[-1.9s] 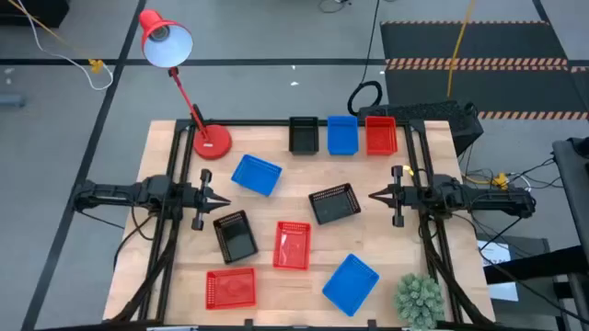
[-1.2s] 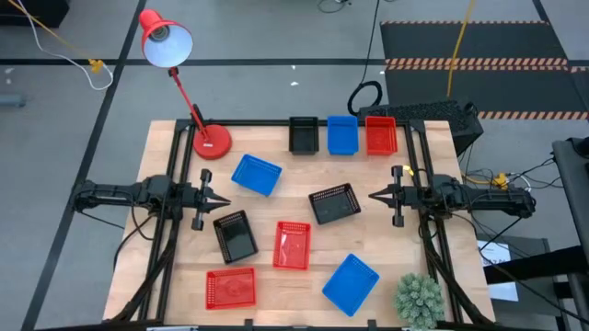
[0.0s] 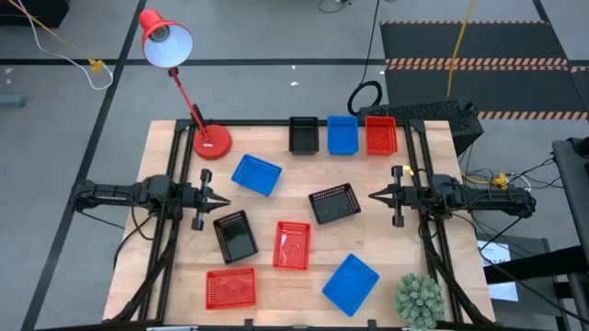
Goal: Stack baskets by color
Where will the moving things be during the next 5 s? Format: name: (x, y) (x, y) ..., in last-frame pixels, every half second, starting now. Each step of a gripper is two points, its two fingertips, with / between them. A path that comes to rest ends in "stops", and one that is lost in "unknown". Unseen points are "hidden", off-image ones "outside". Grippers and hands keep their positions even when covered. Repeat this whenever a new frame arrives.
robot's left gripper: (231, 203)/(230, 204) (231, 203)/(230, 204) (231, 203)/(230, 204) (231, 203)/(230, 204) (231, 203)/(230, 204) (231, 203)/(230, 204) (231, 203)/(230, 204) (231, 202)/(230, 204) (221, 191)/(221, 191) (230, 184)/(230, 185) (259, 196)/(259, 196)
robot's right gripper: (369, 196)/(369, 196) (369, 196)/(369, 196) (369, 196)/(369, 196) (369, 196)/(369, 196) (369, 196)/(369, 196) (373, 190)/(373, 190) (378, 178)/(378, 178) (367, 177)/(367, 177) (362, 179)/(362, 179) (356, 183)/(356, 183) (341, 203)/(341, 203)

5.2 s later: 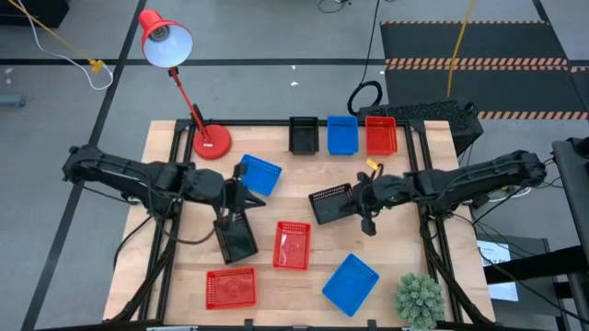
black plastic basket: (334, 203) (334, 203) (334, 203) (334, 201) (331, 200) (328, 203) (326, 204) (324, 203) (322, 192) (320, 165) (318, 138)
robot's left gripper: (267, 204)/(267, 204) (274, 205)/(274, 206) (278, 197)/(278, 198) (293, 201)/(292, 207) (307, 205)/(303, 214) (315, 211)/(309, 222) (311, 211)/(307, 218) (308, 214)/(307, 215) (305, 207)/(305, 207) (299, 176)/(299, 177) (312, 139)/(312, 139)
robot's right gripper: (339, 211)/(339, 211) (344, 215)/(344, 215) (343, 220)/(342, 215) (343, 216)/(343, 215) (342, 213)/(341, 212) (340, 215)/(340, 215) (336, 213)/(336, 213) (334, 214)/(333, 211) (337, 207)/(337, 188) (356, 199)/(356, 180) (359, 199)/(359, 181)

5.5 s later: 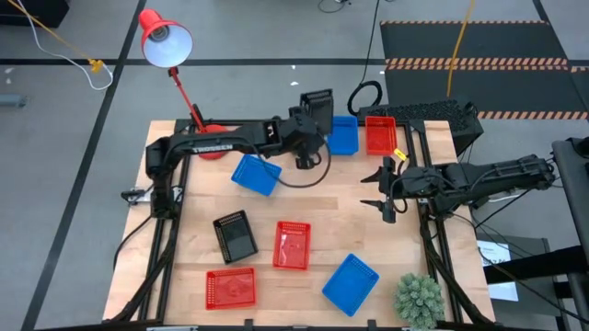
black plastic basket: (317, 111) (311, 118) (305, 124) (303, 128) (305, 134) stops
robot's left gripper: (316, 133)/(316, 134) (307, 141)/(307, 141) (304, 140)/(304, 141) (304, 140)/(304, 142) (305, 146)/(305, 149) (304, 142)/(304, 150) (308, 145)/(308, 145) (308, 146)/(308, 146) (309, 171)/(309, 171) (286, 210)/(286, 210) (279, 227)/(279, 228)
robot's right gripper: (361, 200)/(361, 182) (361, 201)/(362, 182) (361, 201)/(362, 182) (361, 201)/(362, 182) (361, 201)/(362, 183) (361, 201)/(362, 183) (361, 202)/(361, 183) (360, 202)/(360, 184) (356, 205)/(357, 187) (341, 250)/(339, 231) (337, 290)/(336, 270)

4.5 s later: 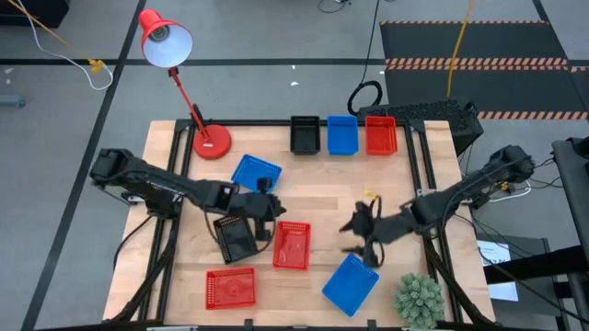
blue plastic basket: (351, 284) (351, 284) (351, 284) (351, 284) (352, 281) (354, 265) (353, 248) (356, 219) (356, 176) (354, 133) (348, 120)
robot's left gripper: (286, 210)/(286, 210) (279, 227)/(279, 228) (278, 238)/(278, 239) (277, 241)/(277, 242) (277, 239)/(277, 240) (280, 231)/(280, 232) (281, 226)/(281, 227) (281, 226)/(281, 227) (283, 219)/(283, 220) (283, 212)/(283, 213) (283, 211)/(283, 212)
robot's right gripper: (341, 250)/(339, 231) (337, 290)/(336, 270) (335, 318)/(336, 298) (335, 310)/(337, 294) (334, 303)/(336, 289) (342, 294)/(342, 285) (352, 274)/(352, 273) (355, 240)/(355, 240) (354, 198)/(354, 198) (350, 154)/(350, 154) (344, 143)/(344, 143)

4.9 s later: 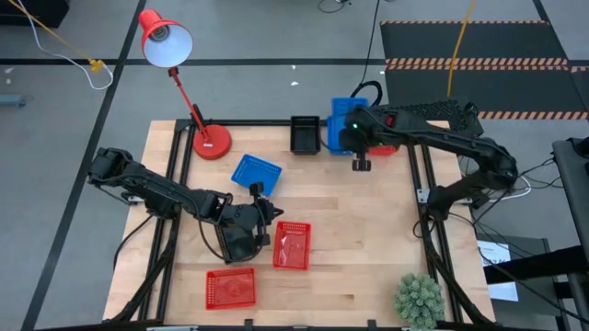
blue plastic basket: (350, 120) (342, 119) (342, 123) (344, 126) (344, 128) (343, 133) stops
robot's left gripper: (283, 211)/(283, 212) (283, 211)/(283, 212) (282, 211)/(283, 212) (282, 211)/(283, 212) (283, 211)/(283, 212) (282, 211)/(283, 212) (282, 215)/(282, 218) (279, 237)/(278, 251) (260, 270)/(257, 283) (221, 298)/(213, 306) (217, 300)/(209, 307)
robot's right gripper: (347, 143)/(347, 143) (339, 140)/(339, 140) (339, 141)/(339, 141) (341, 145)/(341, 145) (340, 147)/(340, 147) (339, 148)/(340, 144) (339, 152)/(340, 144) (339, 189)/(339, 180) (341, 213)/(340, 203) stops

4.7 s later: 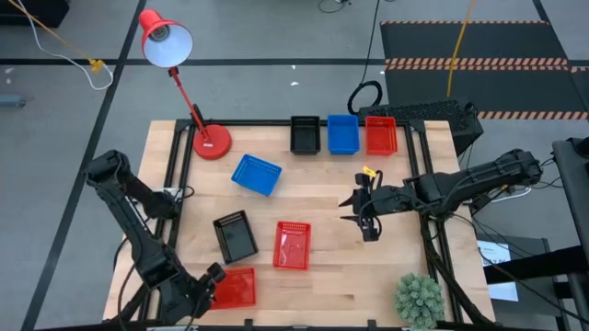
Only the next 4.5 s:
red plastic basket: (231, 288) (231, 288) (231, 288) (249, 260) (267, 232) (292, 183) (308, 157) (315, 157) (315, 160) (319, 158)
robot's left gripper: (217, 302)/(208, 310) (211, 300)/(203, 307) (215, 287)/(206, 291) (217, 283)/(216, 283) (237, 270)/(237, 270) (285, 191)/(285, 192) (304, 175)/(304, 175) (307, 177)/(307, 178) (312, 183)/(312, 185) (311, 176)/(312, 191)
robot's right gripper: (340, 215)/(339, 205) (339, 215)/(338, 205) (339, 215)/(338, 205) (340, 215)/(338, 205) (338, 211)/(337, 201) (331, 201)/(334, 190) (319, 189)/(321, 180) (315, 184)/(317, 175) (318, 181)/(318, 181) (320, 179)/(320, 179)

